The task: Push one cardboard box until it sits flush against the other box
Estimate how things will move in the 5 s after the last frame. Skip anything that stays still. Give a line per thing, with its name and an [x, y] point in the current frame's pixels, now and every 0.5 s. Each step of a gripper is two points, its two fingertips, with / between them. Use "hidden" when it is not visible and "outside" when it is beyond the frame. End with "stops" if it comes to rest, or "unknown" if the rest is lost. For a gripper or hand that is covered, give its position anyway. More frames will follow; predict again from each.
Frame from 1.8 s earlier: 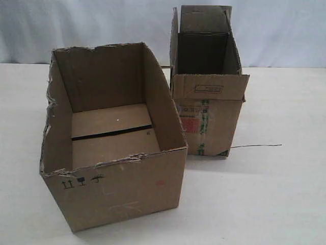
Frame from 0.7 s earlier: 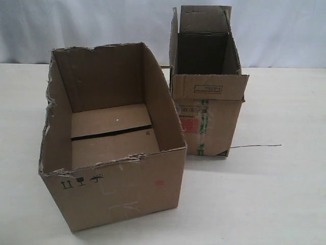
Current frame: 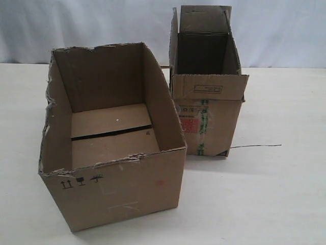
wide torn-edged cardboard box: [112, 136] [112, 136] [112, 136] [111, 132] [103, 115] [106, 94] [110, 88] [113, 85] stops
robot's left gripper: outside [48, 203]/[48, 203] [94, 195]/[94, 195] [98, 197]/[98, 197] [86, 155]/[86, 155] [93, 117]/[93, 117] [112, 110]/[112, 110] outside [15, 63]/[15, 63] [15, 72]/[15, 72] [24, 54]/[24, 54]

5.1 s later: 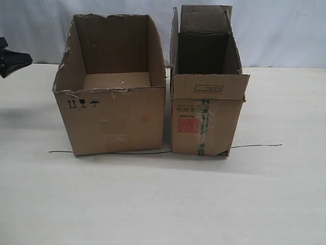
wide torn-edged cardboard box: [113, 85] [113, 85] [117, 85] [120, 84] stops
robot's left gripper: [32, 57]/[32, 57] [72, 77]/[72, 77] [87, 74]/[87, 74] [75, 67]/[75, 67] [29, 33]/[29, 33] outside outside outside outside outside outside

